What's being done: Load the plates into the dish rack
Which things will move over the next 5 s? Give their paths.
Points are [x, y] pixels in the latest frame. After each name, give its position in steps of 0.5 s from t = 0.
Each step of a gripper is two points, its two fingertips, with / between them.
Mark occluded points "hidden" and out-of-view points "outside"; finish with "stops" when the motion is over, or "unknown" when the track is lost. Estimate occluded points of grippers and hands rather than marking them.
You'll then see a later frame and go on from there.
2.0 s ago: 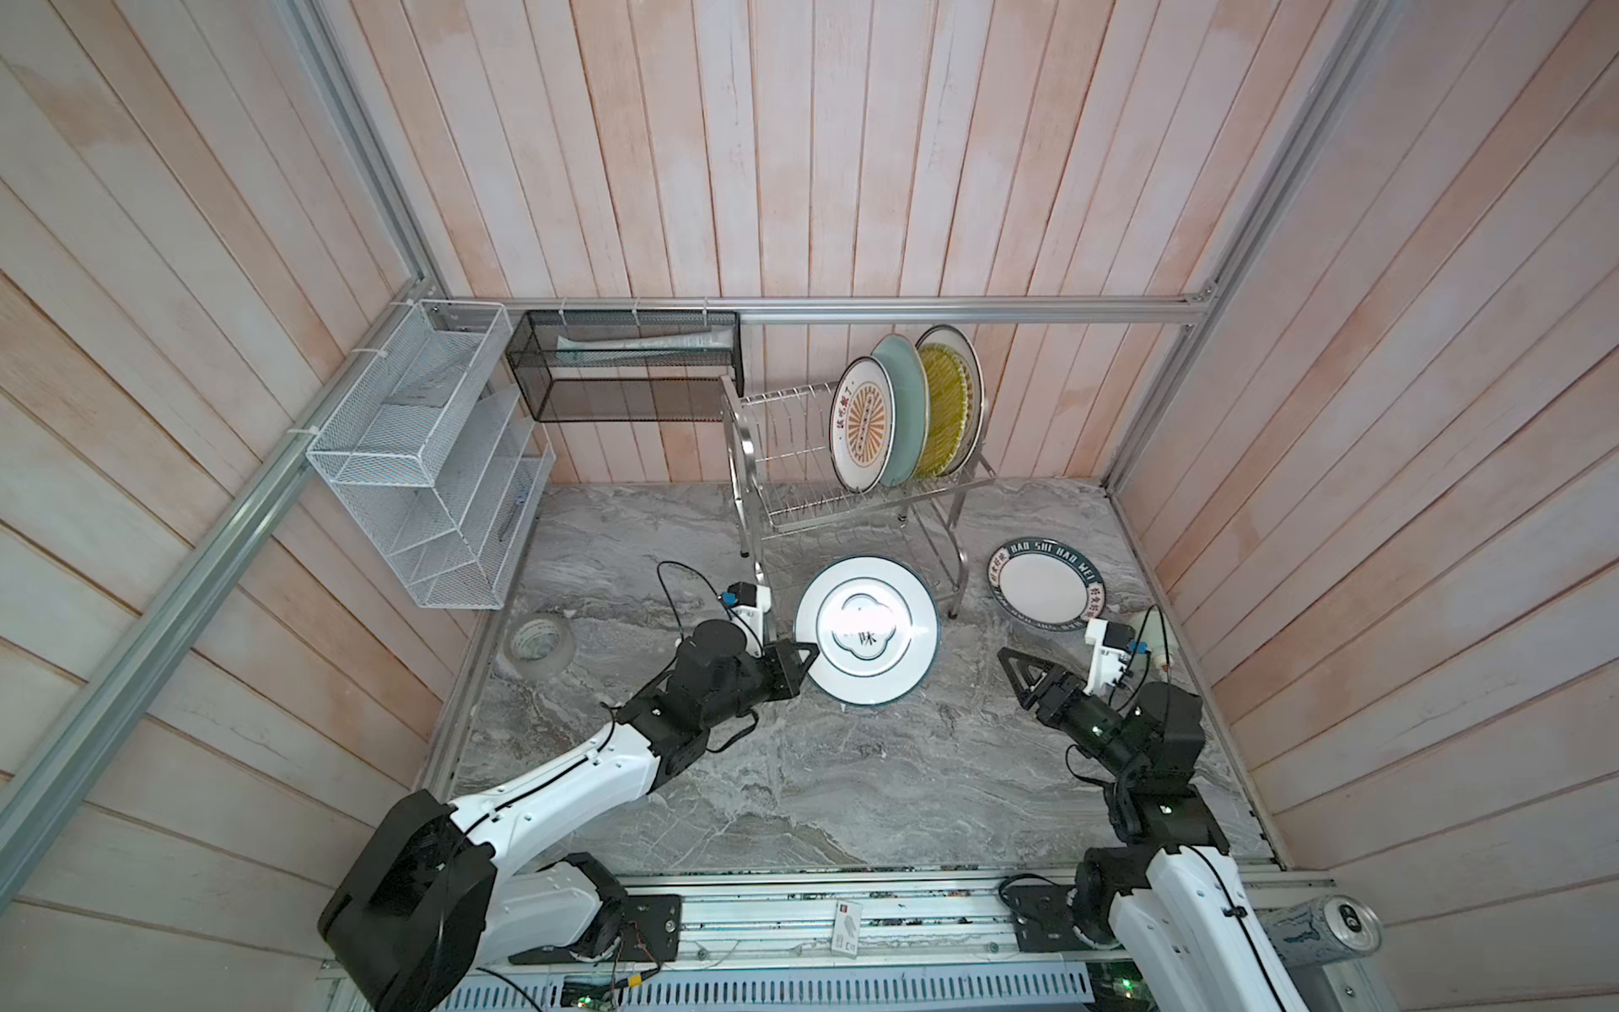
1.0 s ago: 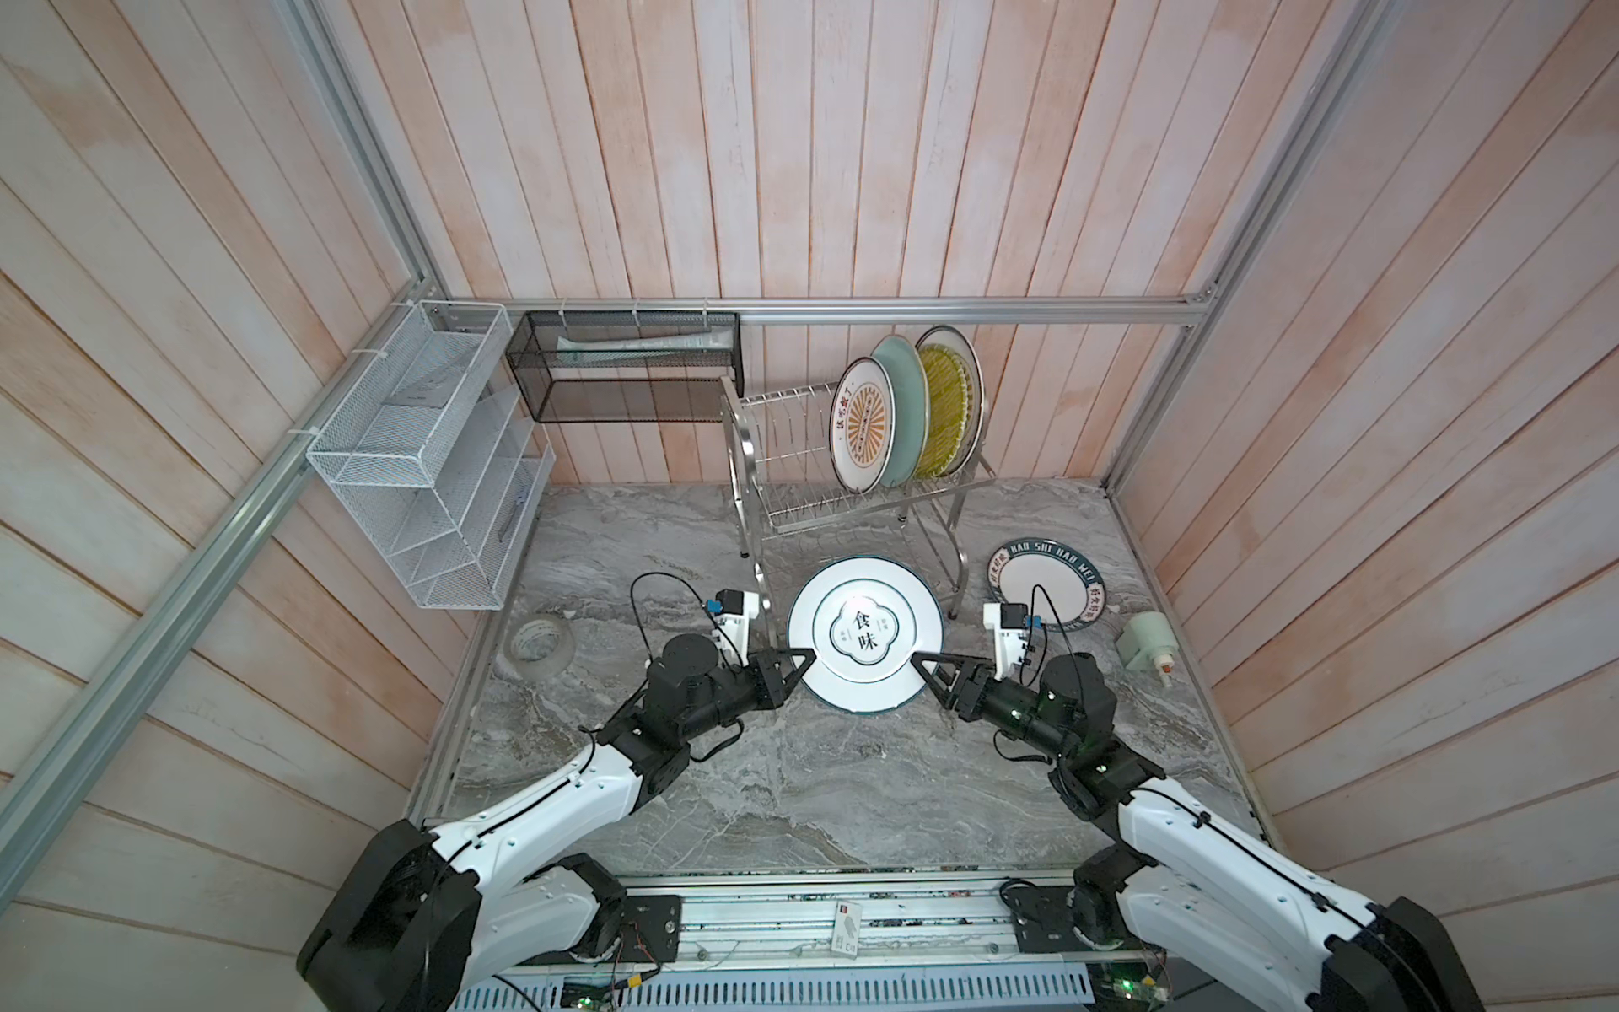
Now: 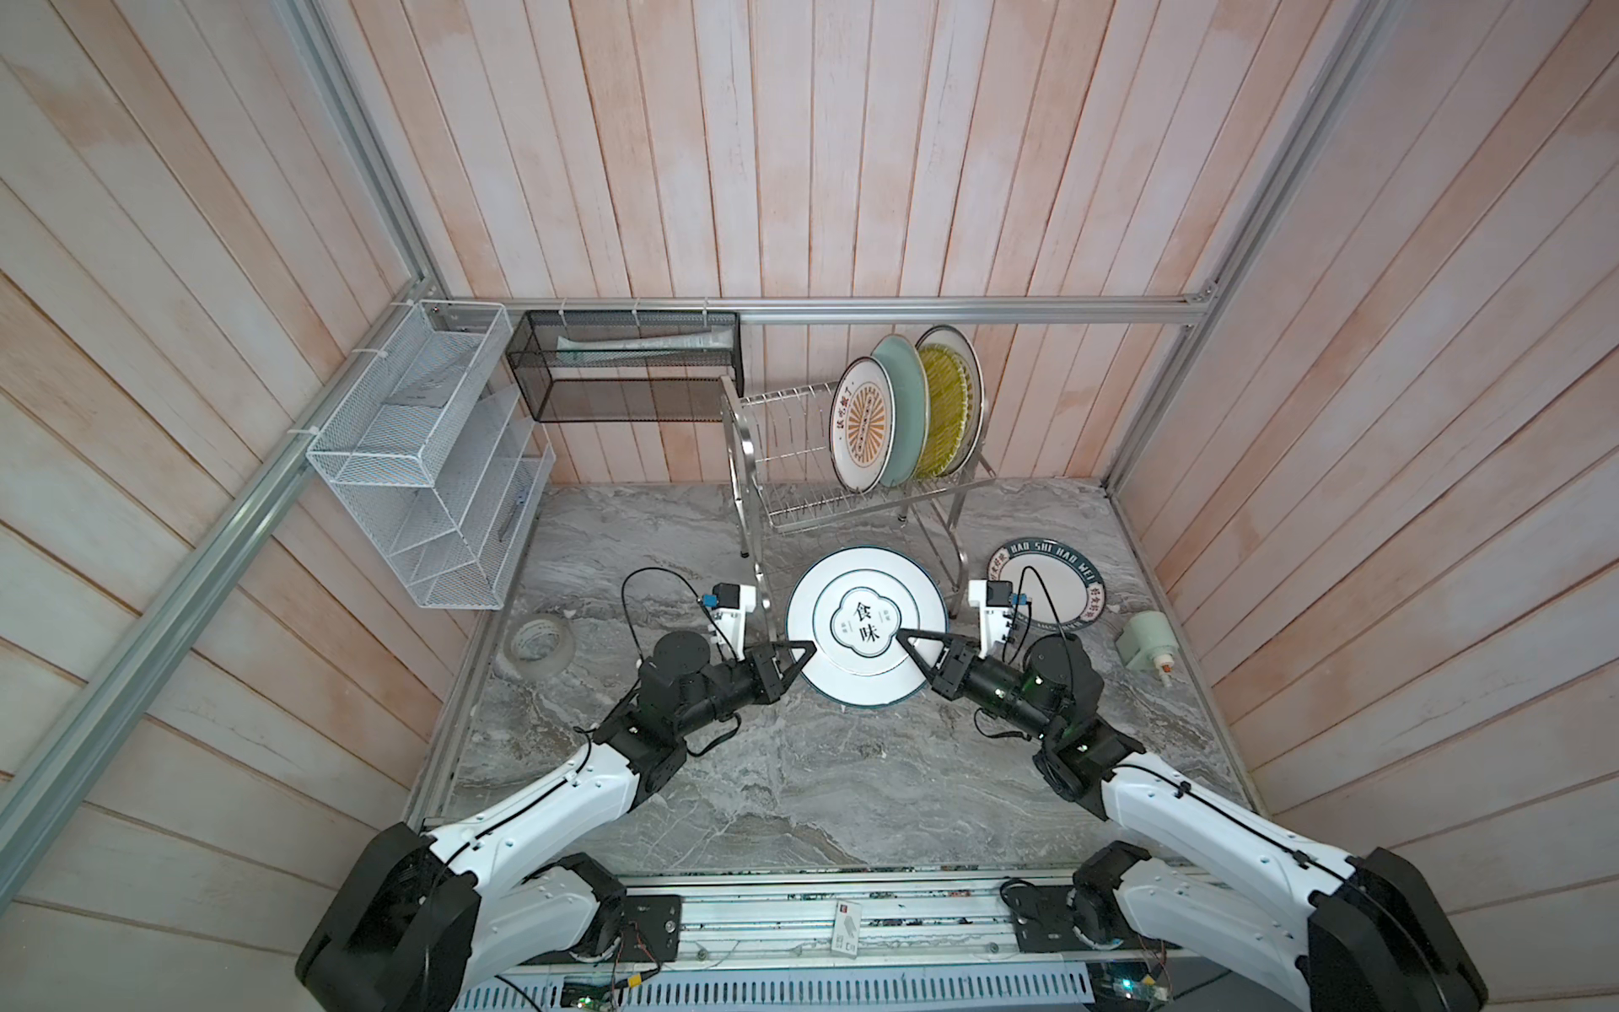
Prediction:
white plate with black characters: [868, 625] [860, 627] [879, 612] [884, 570] [877, 505] [858, 431] [830, 378] [808, 373] [797, 390] [798, 403] [801, 410]
robot's left gripper: [814, 648]/[815, 648] [808, 652]/[817, 651] [791, 646]/[814, 646] [777, 646]/[803, 648] stops
robot's right gripper: [899, 632]/[901, 632] [897, 632]/[899, 631] [917, 626]/[919, 625] [930, 597]/[932, 596] [923, 530]/[926, 528] [901, 439]/[904, 438] [865, 390]/[870, 389] [839, 387]/[844, 386] [824, 396]/[828, 395] [828, 405]/[833, 404] [829, 414]/[833, 413]

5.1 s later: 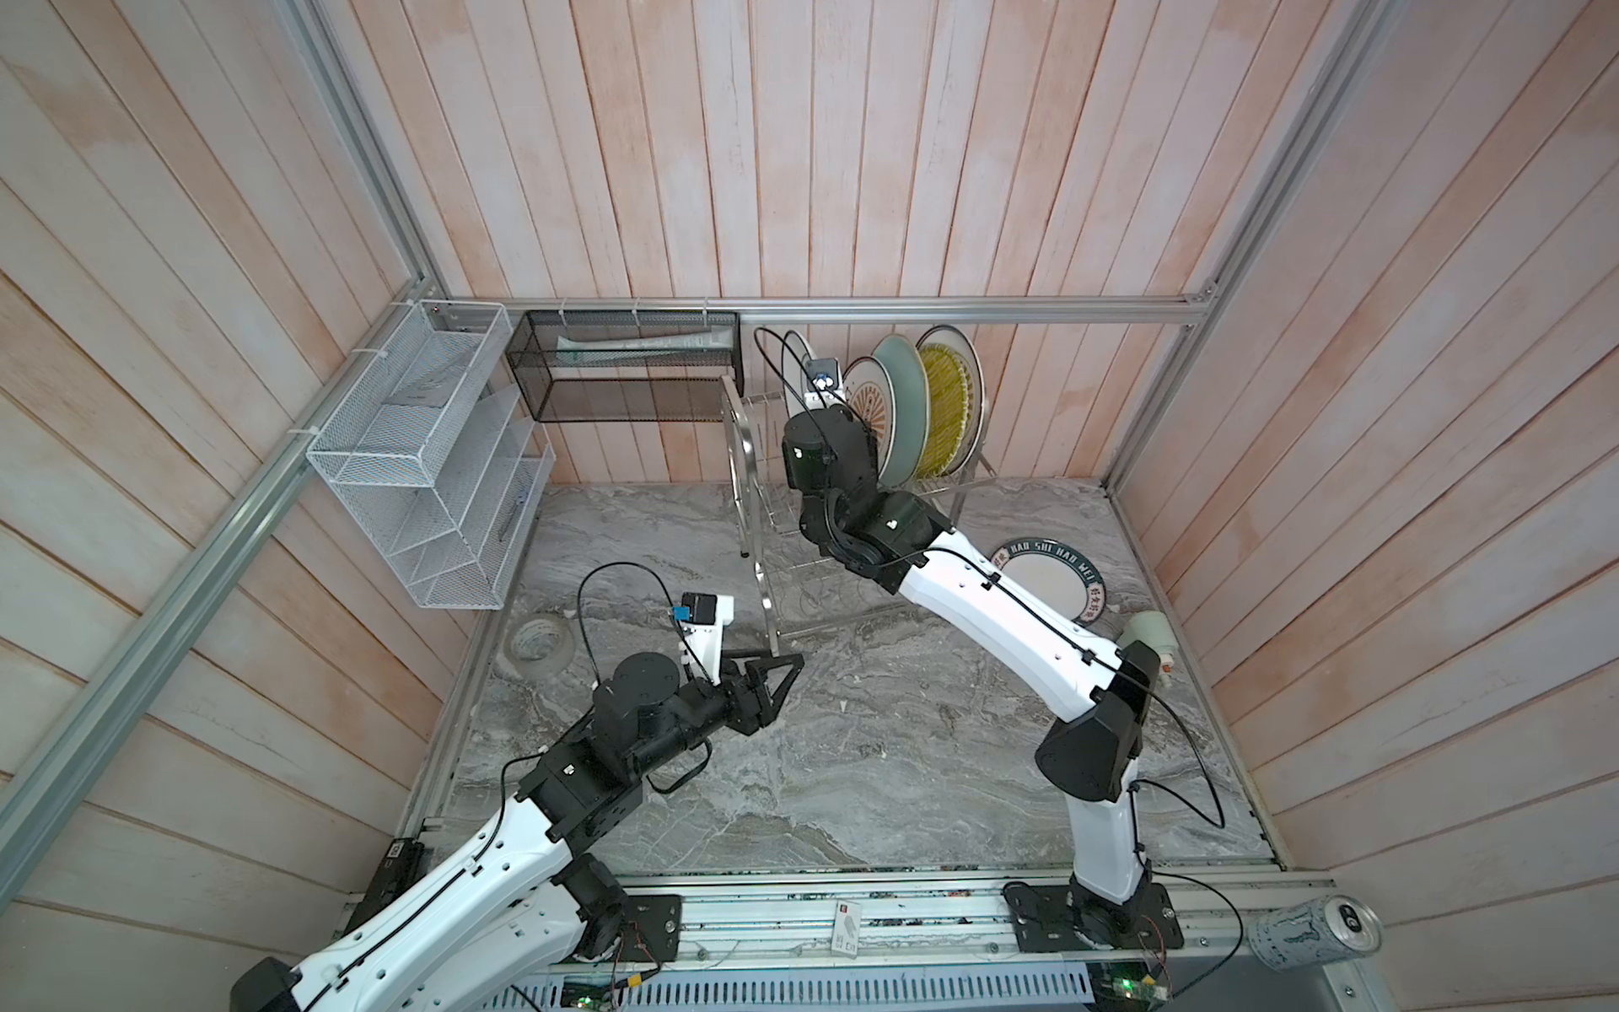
robot's right gripper: [830, 415]/[834, 415] [829, 423]/[833, 423] [832, 417]/[837, 416] [840, 414]/[845, 414] [838, 430]/[842, 430] [835, 430]/[849, 429] [829, 429]/[862, 427] [821, 425]/[874, 421] [839, 426]/[894, 419] [890, 442]/[946, 436] [1015, 489]/[1063, 496]

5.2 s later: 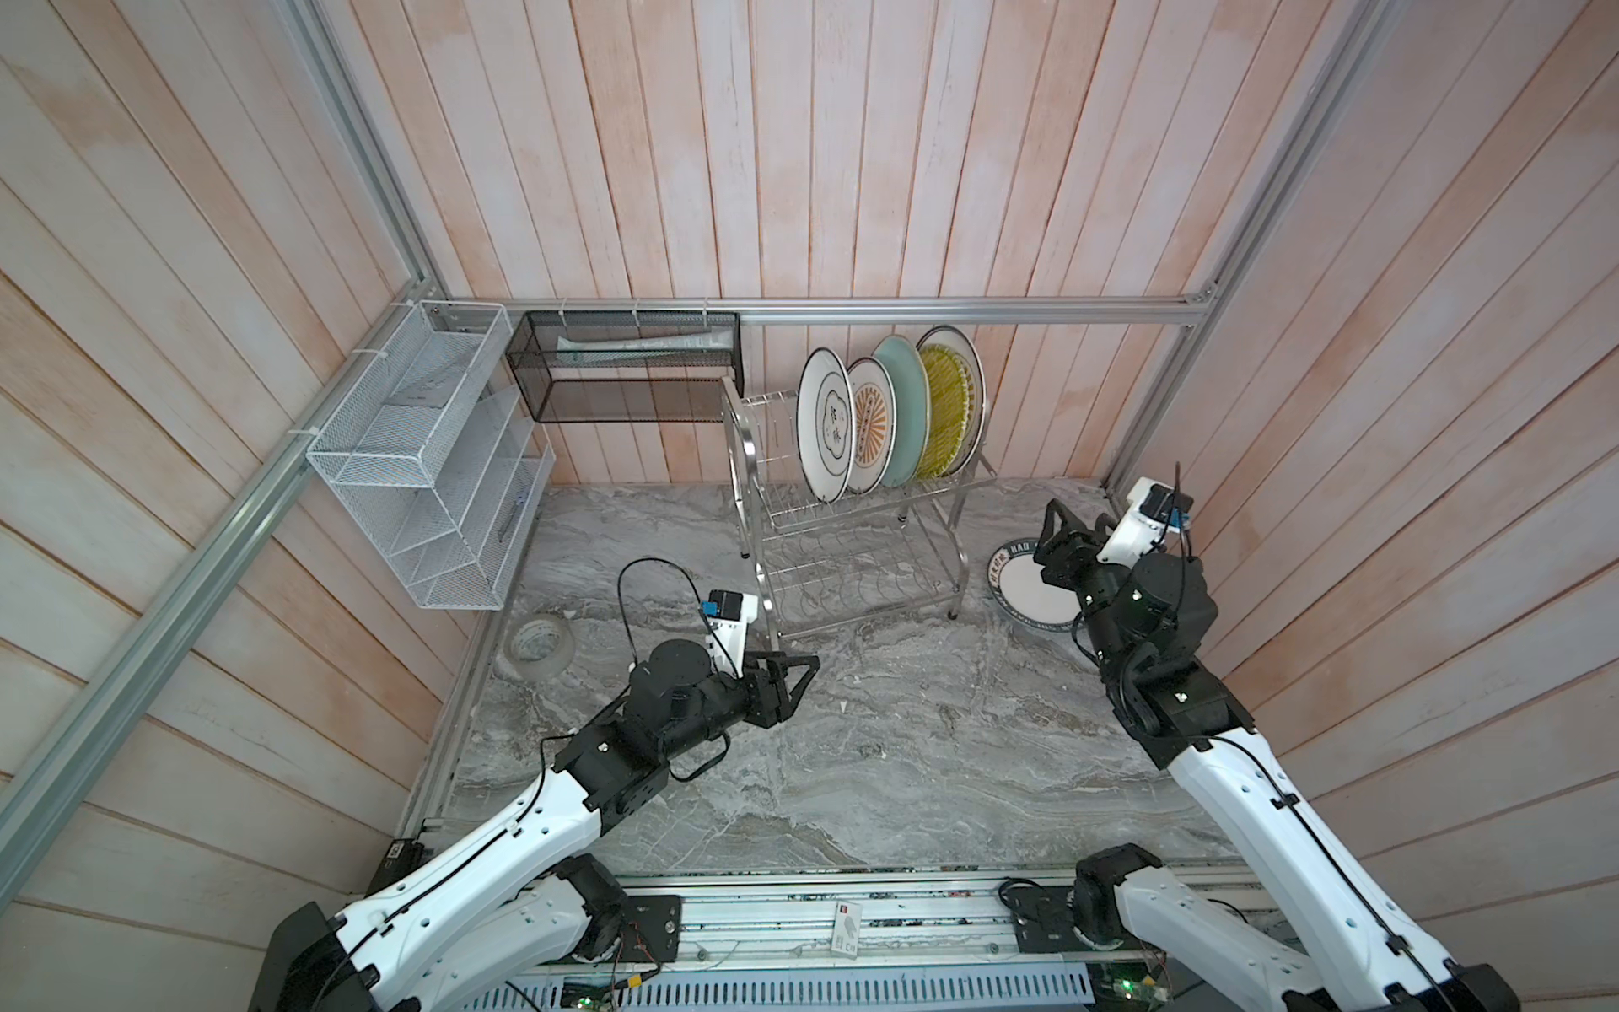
white plate with green lettered rim: [1045, 582] [1045, 582] [1045, 582] [1043, 582] [1042, 582] [1042, 582] [1042, 583] [1040, 593] [1040, 612] [1036, 633] [1020, 648]
robot's right gripper: [1052, 502]/[1095, 514] [1057, 555]/[1090, 572] [1023, 580]/[1053, 597] [1007, 592]/[1037, 609] [1005, 598]/[1034, 614] [1005, 593]/[1034, 609] [1005, 597]/[1035, 612] [1006, 610]/[1037, 625] [1006, 631]/[1037, 646] [984, 646]/[1015, 660] [958, 658]/[989, 670]

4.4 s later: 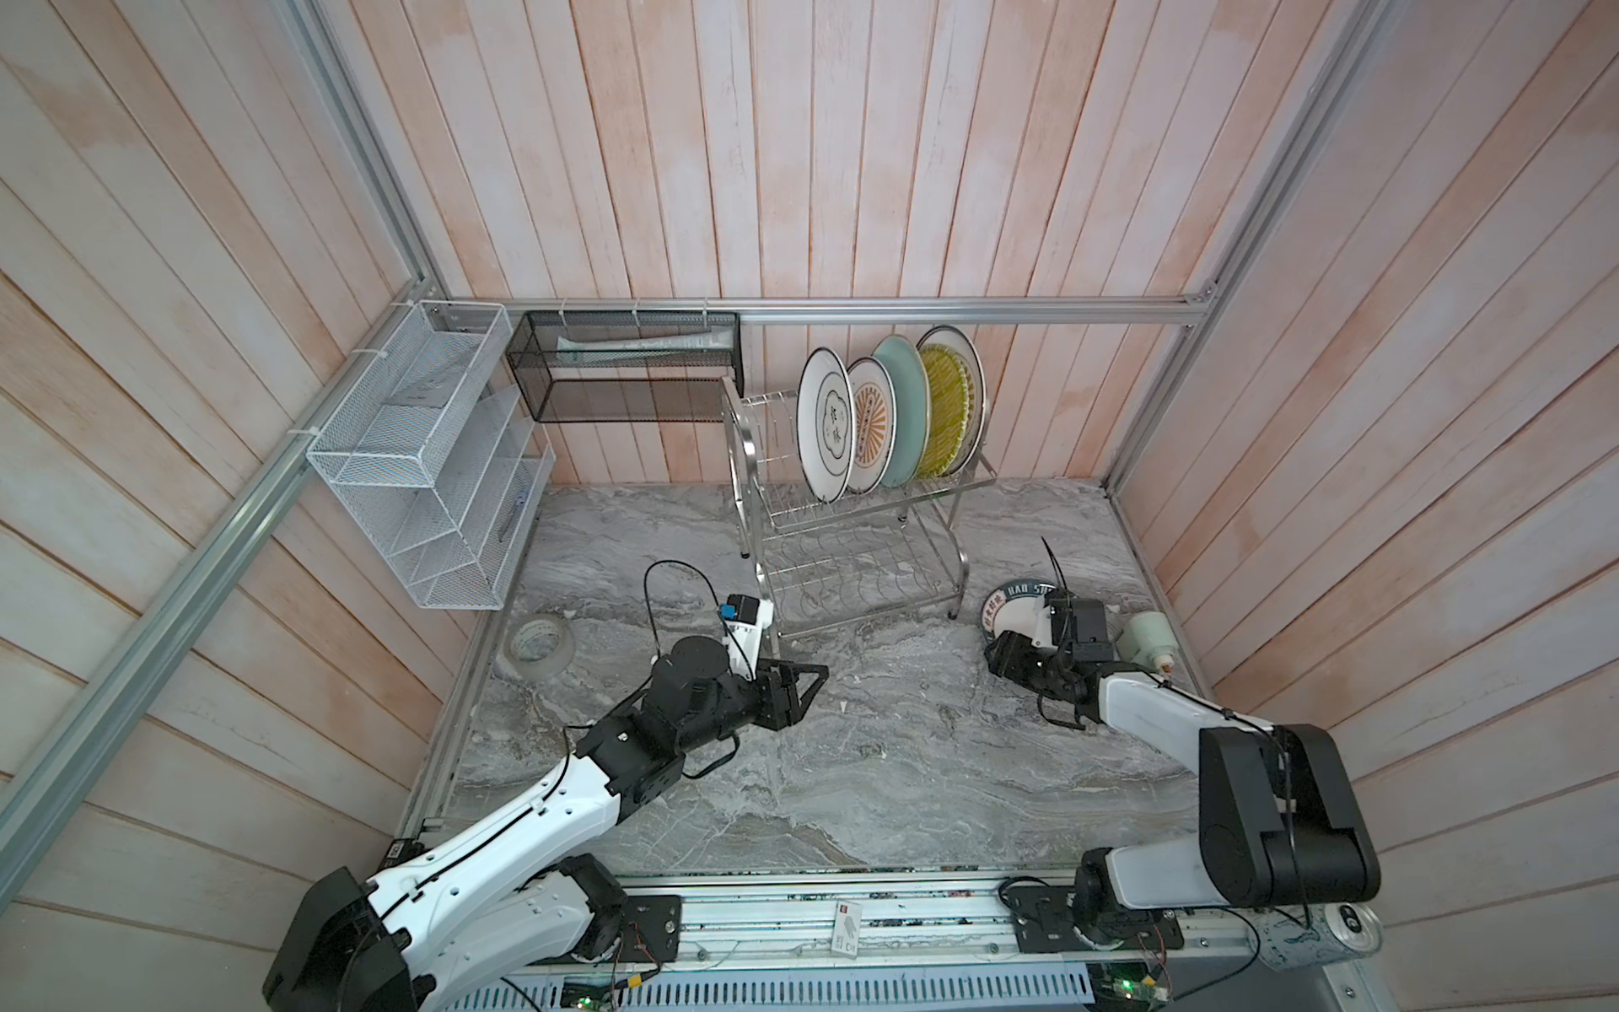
white plate with green lettered rim: [1040, 630] [1023, 645] [1007, 661] [987, 676] [951, 693] [936, 691] stops
robot's left gripper: [797, 666]/[827, 672] [800, 666]/[830, 672] [800, 666]/[829, 672] [801, 669]/[831, 674] [801, 669]/[831, 674] [800, 669]/[831, 674] [787, 677]/[817, 674] [789, 713]/[818, 703] [812, 746]/[842, 735] [846, 742]/[875, 731] [871, 731]/[897, 721]
robot's right gripper: [988, 645]/[1019, 659] [964, 656]/[995, 669] [936, 666]/[967, 677] [894, 675]/[924, 684] [851, 690]/[881, 696] [814, 700]/[843, 704] [854, 670]/[883, 675] [962, 648]/[991, 662] [1012, 662]/[1040, 680] [1022, 675]/[1050, 694] [1012, 683]/[1039, 702]

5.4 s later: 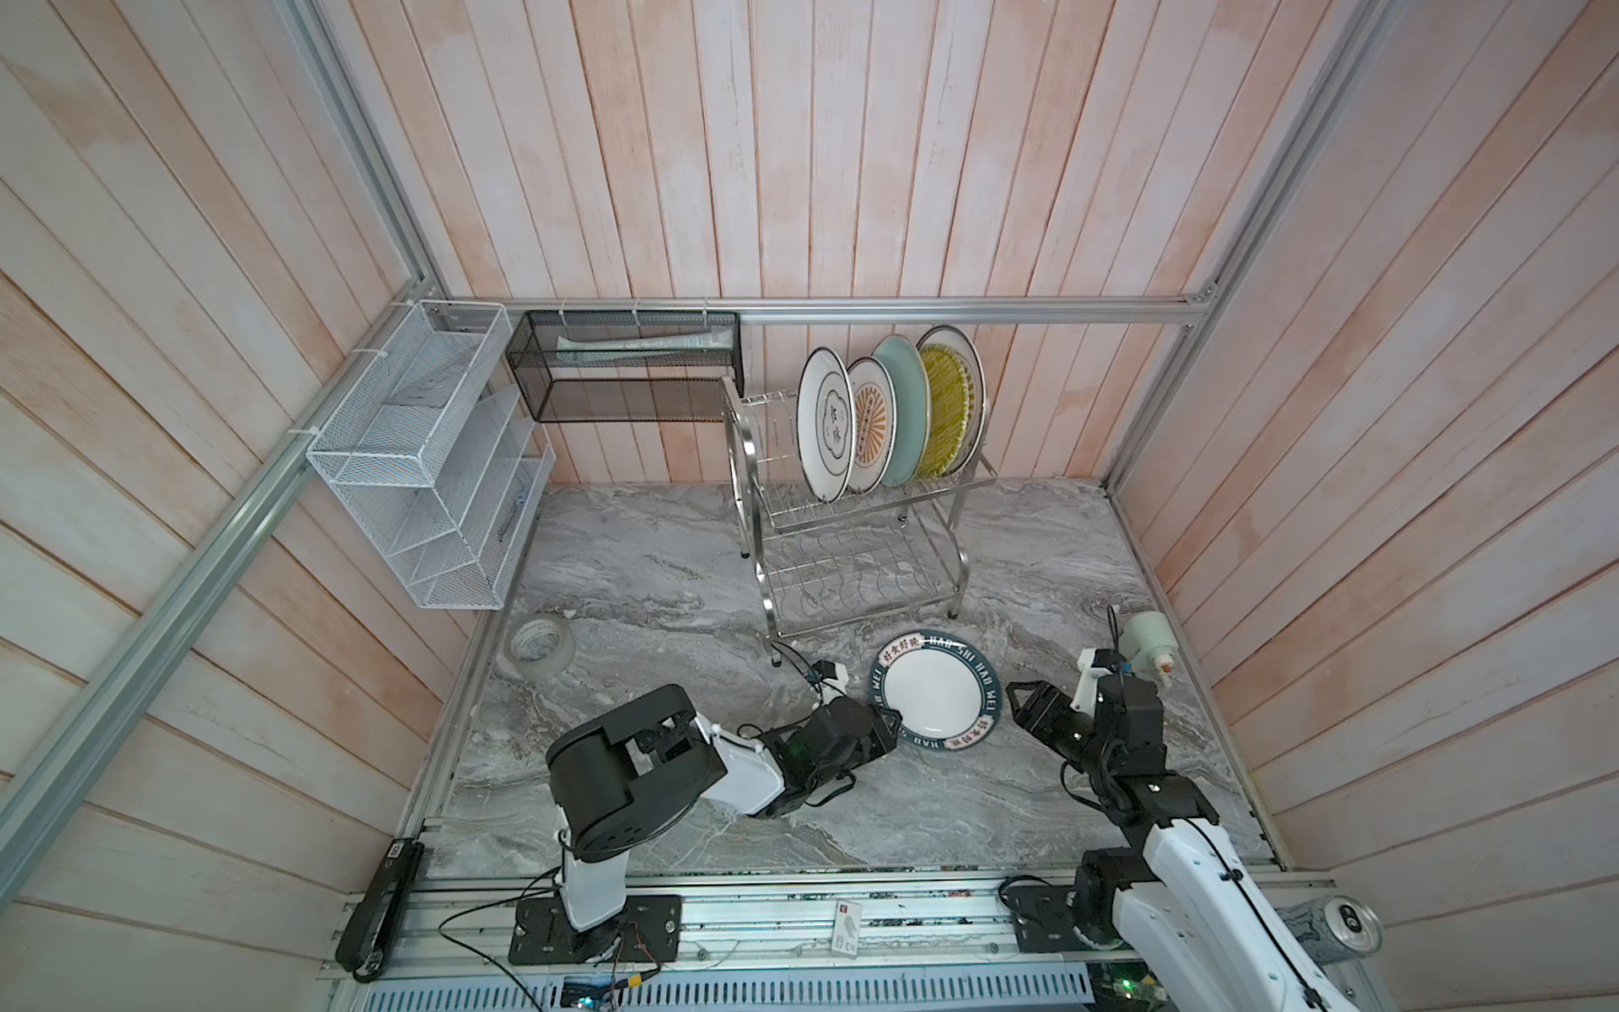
white plate with green lettered rim: [936, 691] [936, 691] [939, 688] [945, 691] [951, 693] [957, 695] [950, 681] [882, 644] [869, 643] [885, 643] [890, 643]
robot's left gripper: [879, 727]/[900, 717] [895, 722]/[909, 715] [899, 723]/[907, 718] [904, 717]/[905, 717] [905, 718]/[906, 717] [908, 725]/[910, 725] [898, 694]/[900, 694] [818, 661]/[820, 661] [814, 663]/[816, 663] [827, 662]/[828, 662] [833, 664]/[834, 664]
robot's right gripper: [1011, 683]/[1037, 702] [1010, 682]/[1036, 701] [1010, 682]/[1036, 700] [1011, 681]/[1037, 700] [1015, 683]/[1041, 702] [1036, 660]/[1062, 678] [1044, 657]/[1073, 677] [1010, 651]/[1034, 662] [955, 669]/[972, 673] [927, 659]/[943, 661] [925, 647]/[931, 647]

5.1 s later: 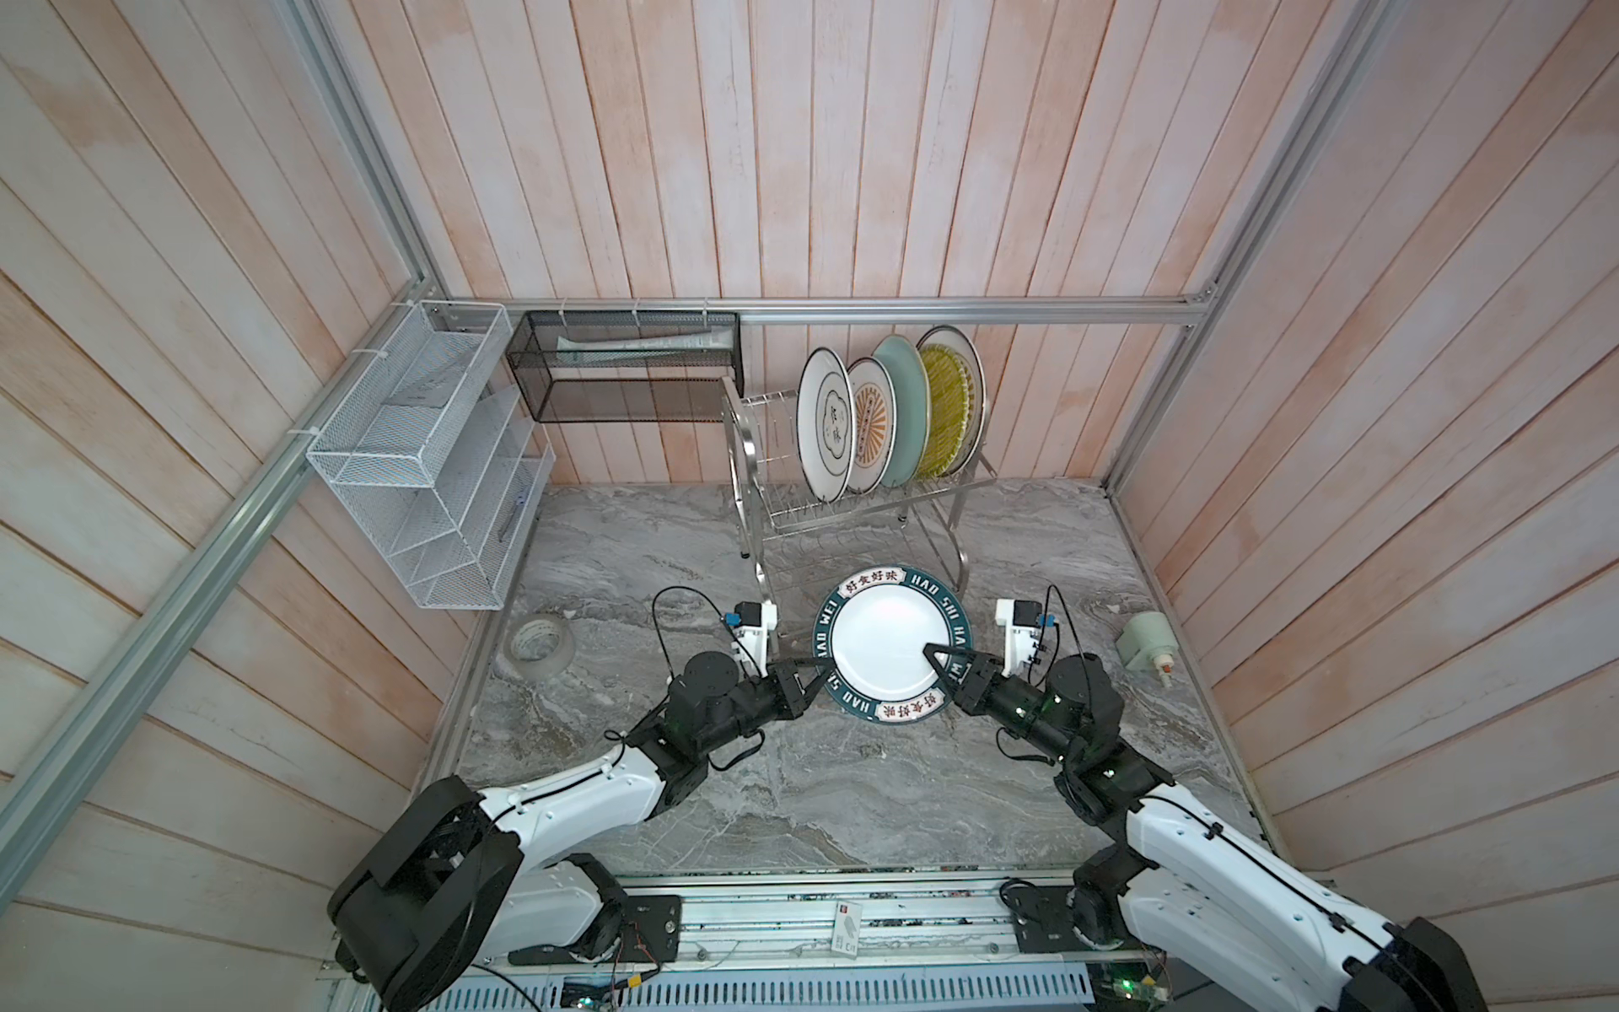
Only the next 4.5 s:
white plate with green lettered rim: [890, 643] [888, 638] [887, 643] [895, 640] [892, 618] [884, 563] [861, 476] [829, 434] [811, 415] [787, 394]
robot's left gripper: [833, 664]/[834, 663] [831, 659]/[832, 658] [823, 660]/[835, 658] [811, 661]/[829, 659] [779, 658]/[804, 657] [767, 661]/[793, 660] [759, 661]/[784, 661] [752, 668]/[779, 667] stops
robot's right gripper: [925, 646]/[931, 646] [926, 640]/[928, 640] [925, 644]/[927, 644] [937, 637]/[939, 637] [933, 627]/[935, 626] [928, 566]/[930, 565] [909, 486]/[912, 485] [873, 447]/[877, 446] [847, 433]/[852, 433] [825, 402]/[830, 401]

